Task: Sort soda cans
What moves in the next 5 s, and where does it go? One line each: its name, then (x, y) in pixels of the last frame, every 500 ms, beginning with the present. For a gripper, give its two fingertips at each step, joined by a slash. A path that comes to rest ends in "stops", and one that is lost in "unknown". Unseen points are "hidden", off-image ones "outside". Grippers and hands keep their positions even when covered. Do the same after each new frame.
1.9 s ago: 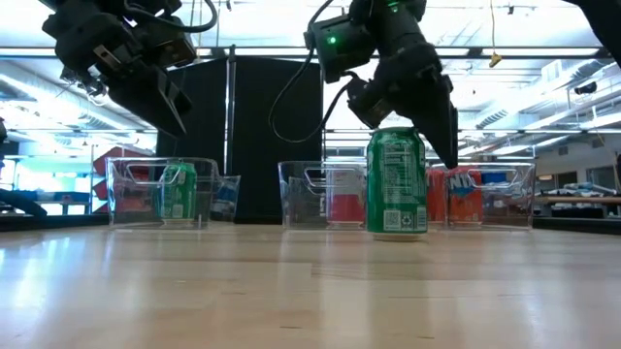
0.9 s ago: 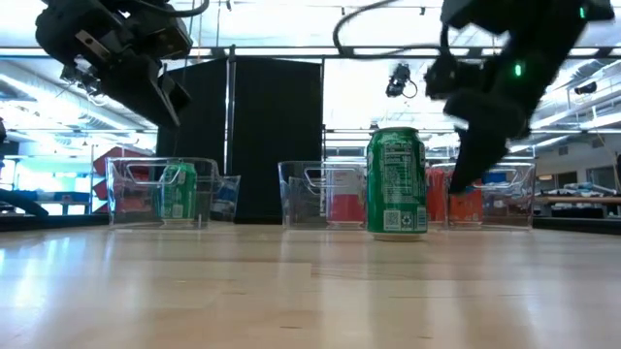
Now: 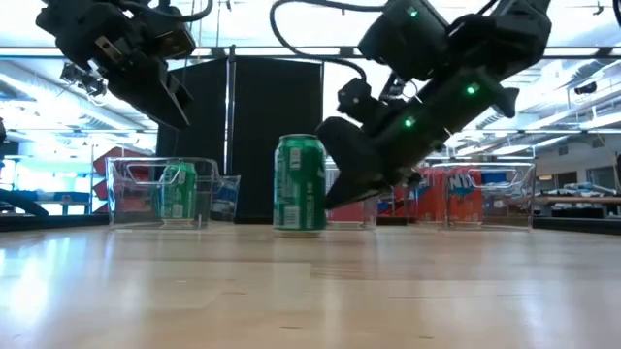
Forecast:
green Sprite can: (300, 186) (260, 185) (221, 183) (188, 182) (186, 182) (186, 182) (181, 182) (173, 182) (174, 143) (195, 105) (212, 111)
robot's left gripper: (186, 128)/(186, 128) (198, 106)/(198, 106) (188, 96)/(187, 94) (192, 107)/(186, 98) (192, 129)/(176, 120) (196, 133)/(173, 124) (206, 142)/(186, 128) (194, 161)/(169, 153) (189, 126)/(162, 116) (218, 69)/(197, 63) (219, 93)/(210, 92)
robot's right gripper: (325, 206)/(325, 206) (318, 186)/(318, 186) (271, 182)/(271, 182) (220, 168)/(220, 168) (217, 170)/(217, 170) (215, 171)/(215, 171) (214, 171)/(214, 171) (213, 172)/(213, 172) (218, 160)/(218, 160) (221, 155)/(221, 155) (221, 155)/(221, 155)

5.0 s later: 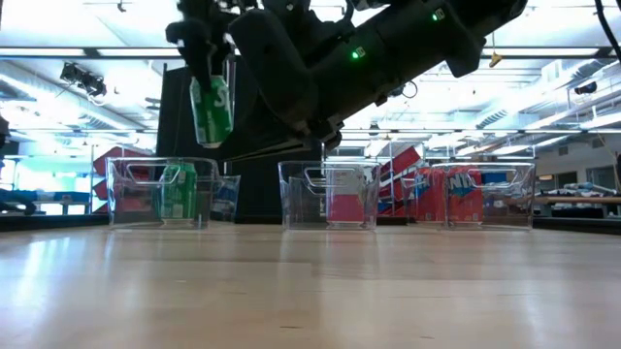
green Sprite can: (212, 111) (218, 157) (218, 180) (216, 187) (214, 191) (212, 192) stops
clear plastic bin: (163, 193) (163, 193) (171, 193) (173, 193) (175, 193) (176, 193) (177, 193) (178, 193) (174, 193) (162, 193) (162, 193)
robot's left gripper: (219, 93)/(210, 92) (225, 140)/(220, 142) (226, 162)/(223, 162) (221, 174)/(218, 174) (217, 173)/(216, 177) (214, 167)/(211, 174) (226, 152)/(225, 153) (237, 163)/(232, 160) (235, 184)/(234, 184) (228, 165)/(228, 165) (272, 84)/(272, 84)
robot's right gripper: (221, 155)/(221, 155) (222, 157)/(222, 157) (224, 160)/(224, 160) (224, 160)/(224, 160) (222, 157)/(222, 157) (222, 155)/(222, 155) (228, 116)/(231, 118) (239, 113)/(240, 113) (240, 114)/(240, 114) (249, 102)/(249, 102) (318, 40)/(318, 41)

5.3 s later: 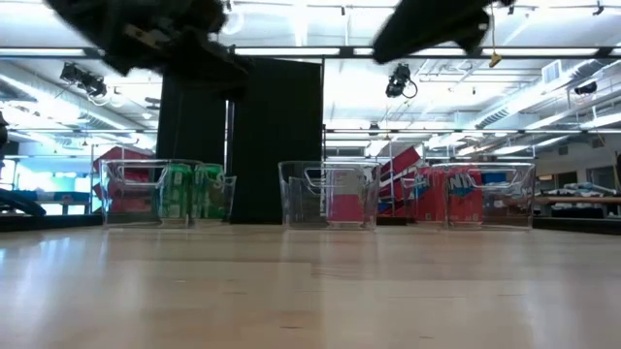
pink and white can: hidden hidden hidden hidden hidden hidden hidden (607, 167) (589, 178) (587, 180) (582, 186)
robot's left gripper: (243, 75)/(242, 75) (190, 72)/(190, 72) (133, 83)/(133, 83) (117, 78)/(116, 78) (112, 90)/(111, 90) (112, 91)/(112, 90) (112, 90)/(112, 90) (112, 90)/(112, 90) (112, 91)/(112, 90) (112, 91)/(111, 91) (95, 85)/(95, 85)
robot's right gripper: (377, 53)/(377, 55) outside/(412, 18) outside/(358, 4) outside/(539, 42) outside outside outside outside (615, 110)/(606, 107) (557, 119)/(560, 109) (558, 118)/(560, 110)

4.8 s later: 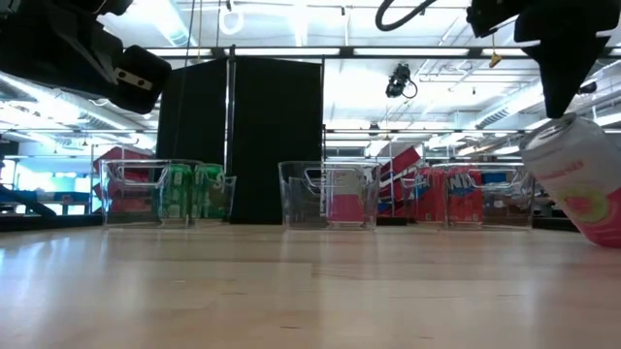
pink and white can: (586, 180) (575, 193) (563, 206) (559, 211) (557, 211) (487, 191) (371, 157) (321, 131) (285, 167) (253, 184) (254, 185)
robot's left gripper: (106, 89)/(106, 89) (91, 84)/(91, 84) (92, 83)/(91, 83) (91, 86)/(90, 86) (91, 86)/(90, 86) (91, 86)/(90, 86) (91, 86)/(91, 86) (153, 64)/(152, 63) (212, 74)/(212, 74) (216, 75)/(216, 75) (210, 57)/(210, 57)
robot's right gripper: (558, 118)/(562, 109) (566, 115)/(566, 113) (521, 117)/(520, 117) (481, 120)/(469, 125) (520, 191)/(496, 186) (524, 212)/(507, 209) (351, 132)/(357, 142) (311, 78)/(324, 93) (276, 117)/(292, 129) (244, 140)/(263, 150) (241, 139)/(266, 154)

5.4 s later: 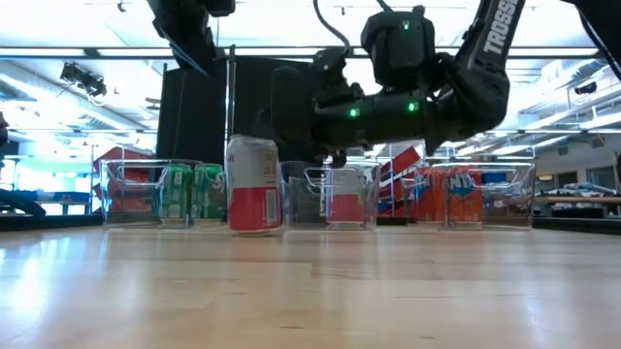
pink and white can: (254, 185) (255, 185) (256, 185) (256, 185) (256, 185) (256, 185) (258, 180) (270, 153) (281, 125) (289, 134) (296, 160)
robot's left gripper: (214, 76)/(214, 76) (220, 66)/(220, 65) (243, 82)/(233, 71) (244, 133)/(231, 131) (237, 135)/(228, 128) (254, 140)/(251, 128) (255, 164)/(251, 154) (267, 135)/(264, 125) (288, 84)/(288, 75) (281, 109)/(279, 107) (291, 143)/(287, 145)
robot's right gripper: (238, 129)/(266, 146) (260, 83)/(283, 101) (325, 36)/(339, 60) (335, 39)/(347, 62) (335, 40)/(347, 62) (336, 41)/(348, 63) (337, 45)/(350, 66) (338, 46)/(349, 66) (338, 46)/(349, 66) (339, 47)/(349, 66) (335, 54)/(346, 71)

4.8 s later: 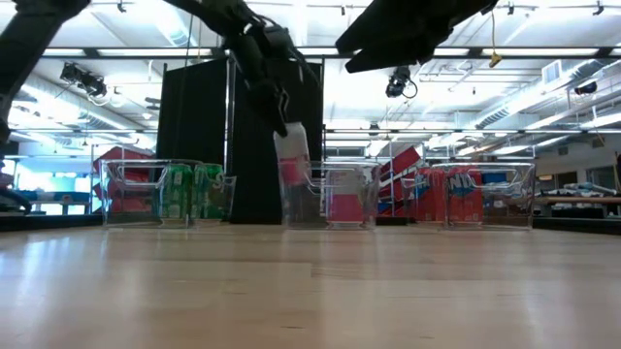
pink and white can: (293, 155) (299, 172) (299, 190) (298, 191) (297, 194) stops
robot's left gripper: (288, 135)/(284, 137) (298, 154)/(293, 157) (297, 167)/(292, 169) (296, 167)/(293, 169) (296, 175)/(293, 175) (296, 167)/(295, 171) (291, 155)/(289, 159) (297, 141)/(297, 141) (304, 109)/(304, 109) (282, 91)/(282, 91) (227, 85)/(227, 85)
robot's right gripper: (337, 51)/(347, 69) (331, 59)/(342, 76) (331, 59)/(341, 76) (330, 59)/(341, 76) (329, 56)/(340, 74) (327, 53)/(339, 73) (327, 52)/(340, 73) (346, 70)/(350, 77) (361, 88)/(362, 89) (397, 96)/(397, 96) (500, 59)/(500, 65)

